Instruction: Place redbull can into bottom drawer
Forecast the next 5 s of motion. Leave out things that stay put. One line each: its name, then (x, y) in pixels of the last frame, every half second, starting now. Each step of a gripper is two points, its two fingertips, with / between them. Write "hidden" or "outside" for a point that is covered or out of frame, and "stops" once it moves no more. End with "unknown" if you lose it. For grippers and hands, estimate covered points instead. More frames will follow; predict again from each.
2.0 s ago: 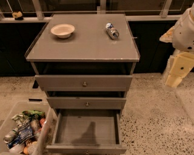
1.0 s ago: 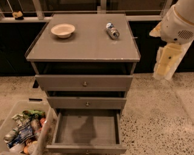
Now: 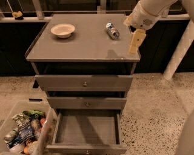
yellow-fingered robot gripper: (131, 55)/(124, 23) (130, 50)/(124, 18) (127, 52)/(120, 22) (120, 52)/(115, 23) (111, 44)/(110, 14) (105, 39)/(106, 9) (106, 39)/(106, 9) (108, 41)/(106, 10) (106, 39)/(107, 8) (106, 37)/(112, 7) (105, 37)/(114, 8)

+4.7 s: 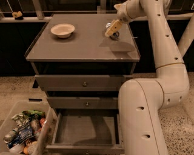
yellow-fingered robot gripper: (106, 36)/(114, 6) (105, 38)/(113, 10) (104, 40)/(112, 13) (104, 42)/(113, 16) (103, 44)/(114, 19) (104, 44)/(115, 21) (104, 44)/(116, 21) (104, 44)/(116, 21) (104, 44)/(116, 21) (104, 44)/(114, 23) (104, 43)/(111, 26)

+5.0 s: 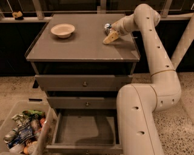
redbull can: (111, 31) (111, 31) (111, 31) (112, 30) (120, 26) (136, 14) hidden hidden hidden hidden hidden
yellow-fingered robot gripper: (104, 43)/(111, 26) (106, 37)/(111, 26) (107, 35)/(111, 26) (109, 34)/(113, 26) (118, 30)/(122, 22) (134, 19)/(139, 10) outside outside outside outside outside

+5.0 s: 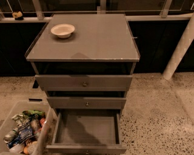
redbull can: hidden hidden hidden (106, 14) (92, 44) (88, 51) (90, 67) (93, 85) (99, 90) (106, 93) (115, 89)
yellow-fingered robot gripper: outside outside outside (102, 25)/(114, 9) (86, 55)/(98, 38) (82, 61)/(95, 45) (84, 76)/(96, 60) (88, 94)/(98, 78) (95, 100)/(104, 84) (102, 103)/(111, 88) (111, 97)/(120, 84)

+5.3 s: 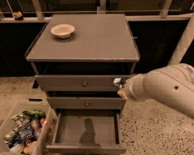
redbull can: (122, 86) (120, 85) (115, 92) (109, 103) (105, 112) (105, 116) (106, 122) (106, 123) (104, 120) (102, 117) (102, 119)
yellow-fingered robot gripper: (118, 93)/(126, 81) (115, 91)/(123, 79) (111, 98)/(119, 87) (105, 108)/(112, 99) (100, 117)/(108, 109) (100, 121)/(108, 112) (102, 126)/(109, 118) (103, 127)/(110, 120) (101, 123)/(108, 117) (99, 120)/(106, 114) (99, 121)/(105, 117)

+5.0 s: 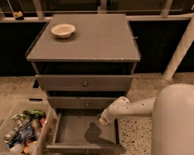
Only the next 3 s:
redbull can: (102, 119) (101, 127) (100, 130) (100, 132) (99, 132) (99, 133) (97, 134)
yellow-fingered robot gripper: (99, 121)/(105, 117) (97, 129)/(104, 124) (96, 132)/(103, 128) (96, 133)/(102, 129) (95, 134)/(102, 130) (95, 134)/(102, 130) (93, 137)/(103, 130)

